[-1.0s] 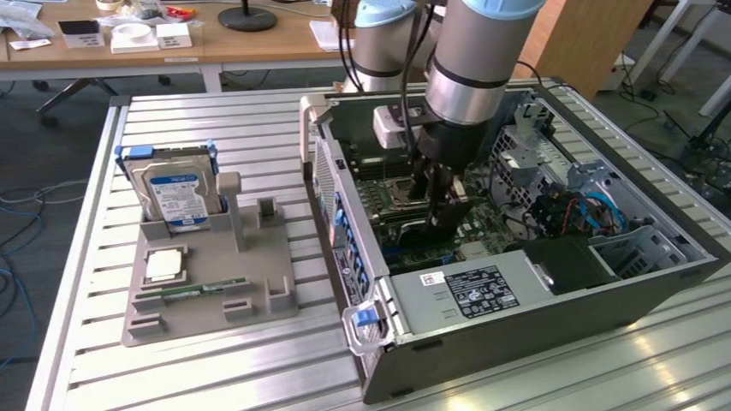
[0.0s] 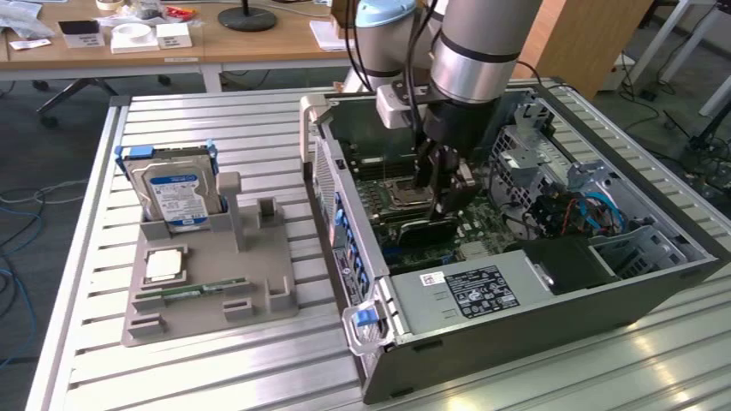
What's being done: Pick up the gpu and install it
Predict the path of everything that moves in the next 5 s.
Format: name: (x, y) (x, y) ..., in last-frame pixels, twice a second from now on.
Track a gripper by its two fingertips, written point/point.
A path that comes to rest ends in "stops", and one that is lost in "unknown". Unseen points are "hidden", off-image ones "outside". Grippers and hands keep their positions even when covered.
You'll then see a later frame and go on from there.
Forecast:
gripper: (420, 188)/(434, 218) (422, 183)/(436, 213) (423, 178)/(438, 208) (424, 177)/(438, 206) (424, 177)/(438, 206) (424, 177)/(438, 206) (425, 181)/(436, 204) (427, 186)/(433, 199) stops

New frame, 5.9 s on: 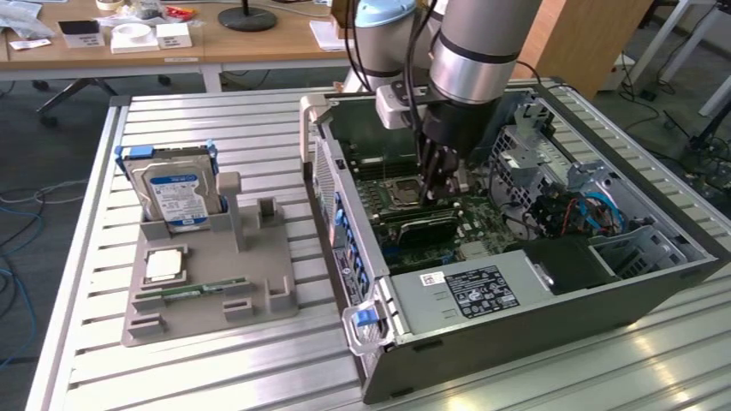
gripper: (426, 204)/(426, 204) (425, 203)/(425, 204) (424, 204)/(424, 204) (423, 205)/(423, 206) (421, 207)/(421, 208) (419, 211)/(419, 211) (418, 214)/(419, 214) stops

